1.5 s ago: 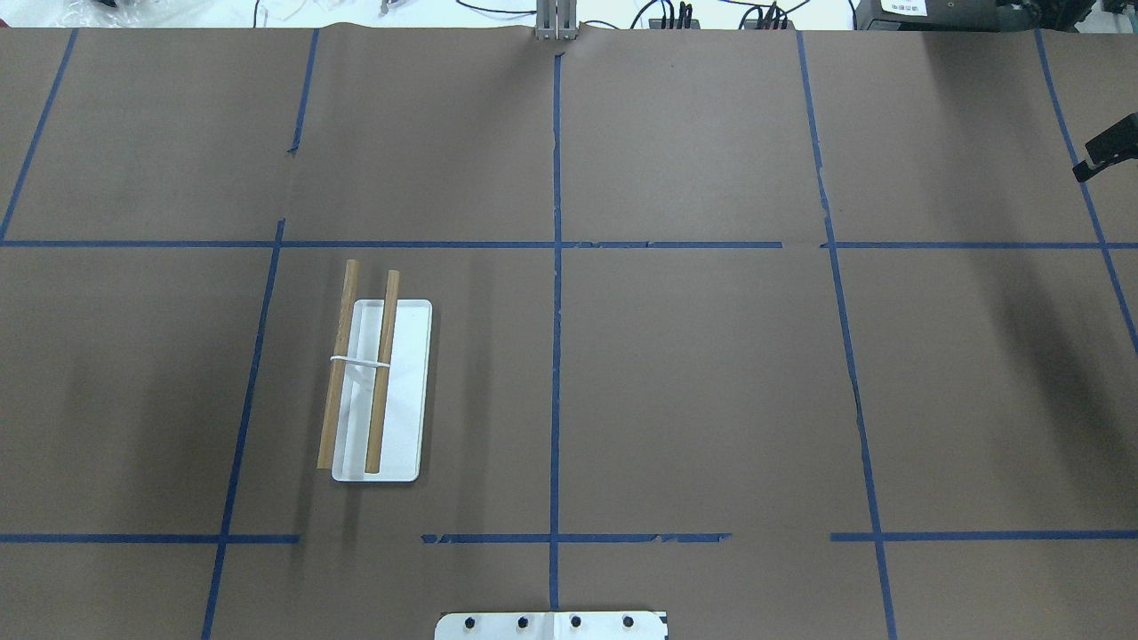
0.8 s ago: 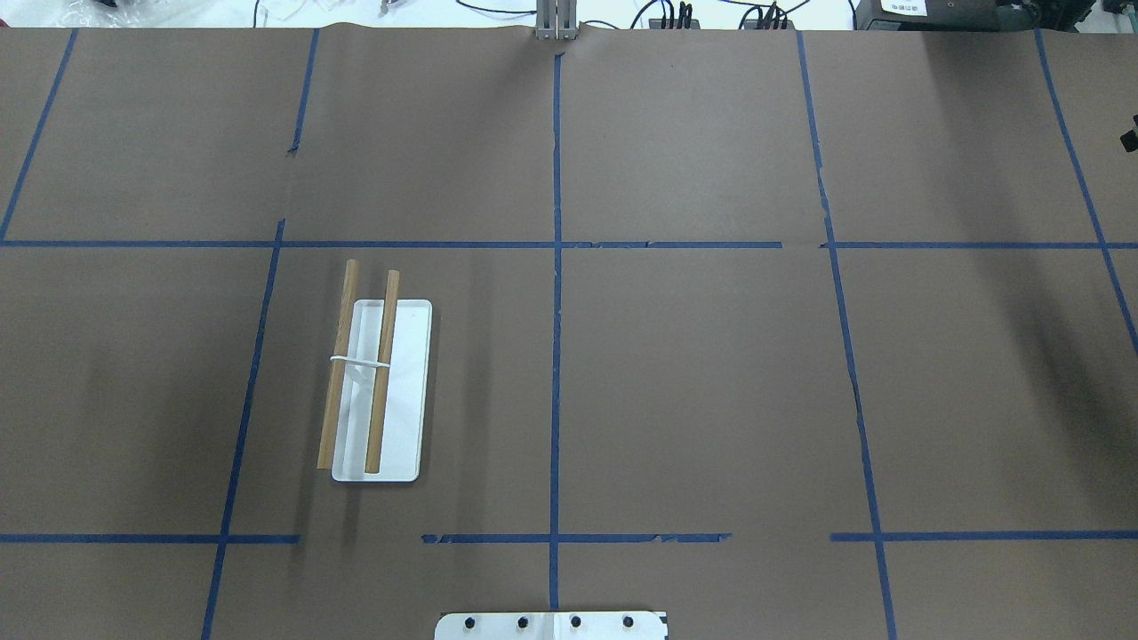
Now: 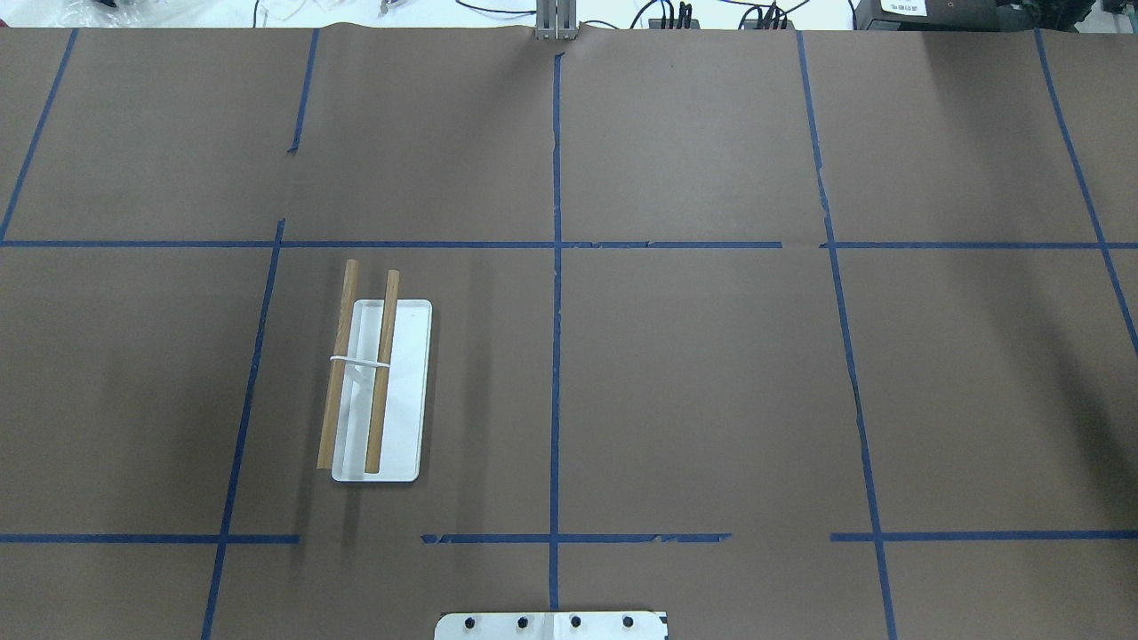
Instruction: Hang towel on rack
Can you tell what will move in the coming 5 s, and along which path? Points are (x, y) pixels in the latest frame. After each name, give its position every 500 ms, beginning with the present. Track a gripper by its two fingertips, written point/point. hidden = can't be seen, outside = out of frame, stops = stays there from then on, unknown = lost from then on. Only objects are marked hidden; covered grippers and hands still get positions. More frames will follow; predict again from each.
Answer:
purple towel: hidden hidden hidden hidden hidden hidden hidden (1088, 325) (909, 315) (685, 273) (567, 260)
left gripper: outside outside outside outside outside outside outside outside outside (263, 162)/(208, 192) (295, 158)/(242, 190)
right gripper: outside outside outside outside outside outside outside outside (939, 251)/(947, 259) (698, 193)/(707, 200) (542, 189)/(551, 196)

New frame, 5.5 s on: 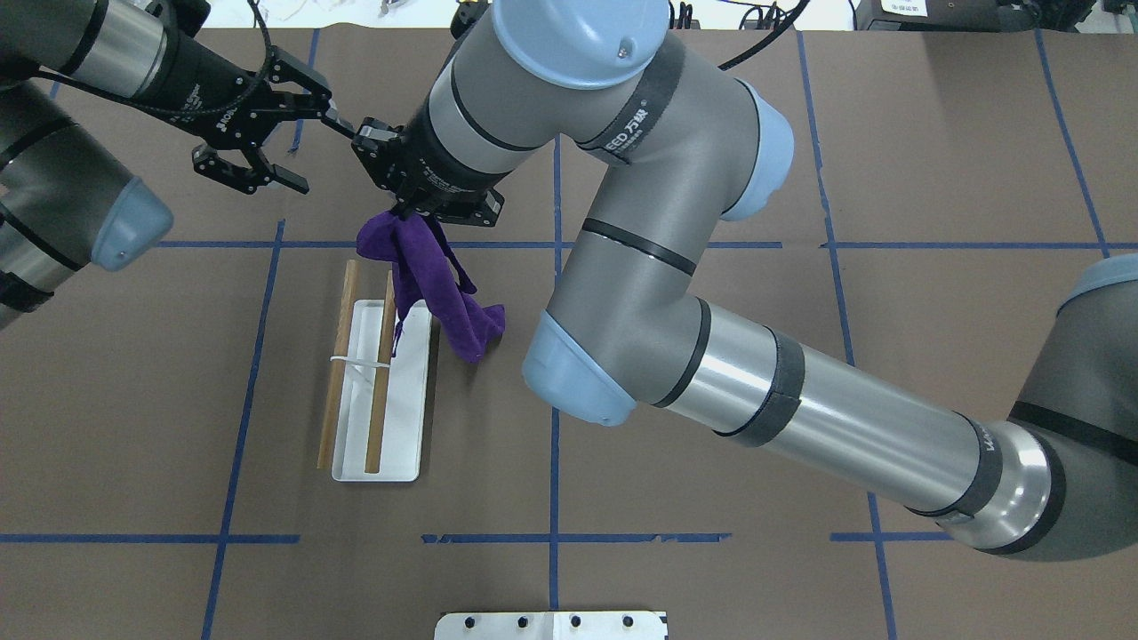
purple towel: (429, 281) (418, 264) (411, 249) (407, 238) (407, 237) (407, 238) (395, 249) (364, 289) (343, 312) (328, 322) (382, 325)
left gripper: (354, 133)/(308, 187) (368, 145)/(324, 202) (369, 152)/(332, 210) (360, 160)/(336, 209) (352, 175)/(343, 197) (352, 179)/(343, 199) (347, 192)/(337, 209) (334, 245)/(324, 257) (309, 278)/(301, 288) (283, 291)/(274, 300) (278, 261)/(245, 285)
right gripper: (393, 208)/(404, 215) (376, 190)/(387, 198) (367, 173)/(377, 183) (362, 160)/(373, 171) (361, 157)/(378, 173) (366, 151)/(412, 188) (436, 140)/(501, 197) (564, 128)/(633, 193) (605, 123)/(671, 186) (633, 118)/(695, 180) (664, 101)/(726, 165)

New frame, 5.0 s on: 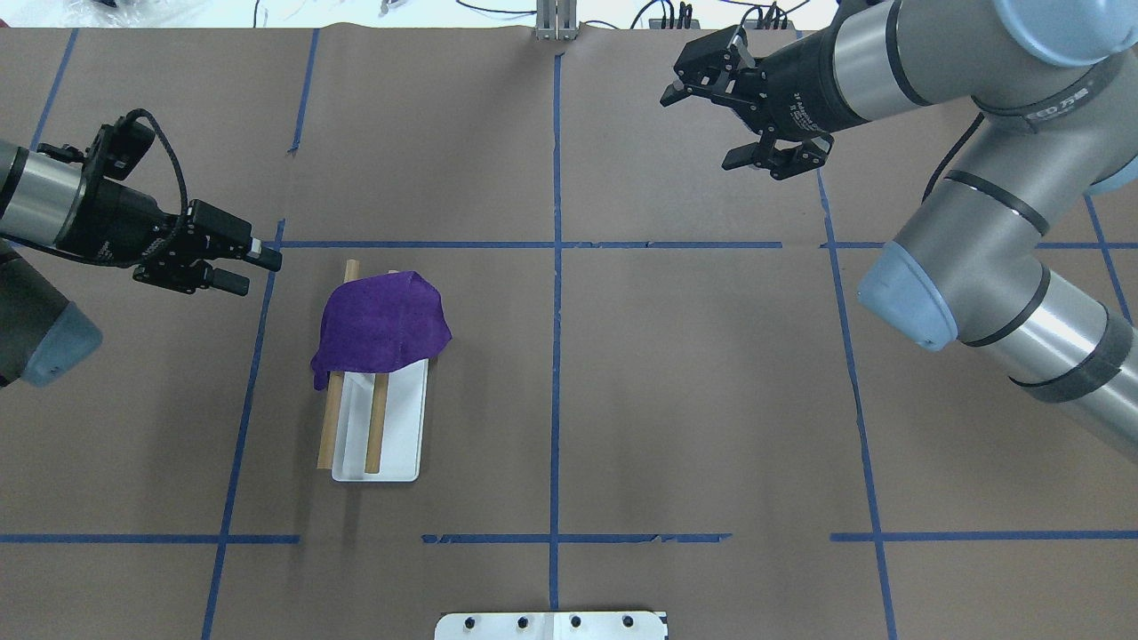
left gripper: (279, 261)/(247, 286) (234, 237)/(194, 257) (52, 231)/(7, 238) outside outside outside outside outside outside outside outside
right gripper: (662, 101)/(724, 165) (743, 101)/(807, 156) (936, 144)/(1005, 171) (1076, 160)/(1136, 180) outside outside outside (1115, 161)/(1136, 175) (1117, 169)/(1136, 181) outside outside

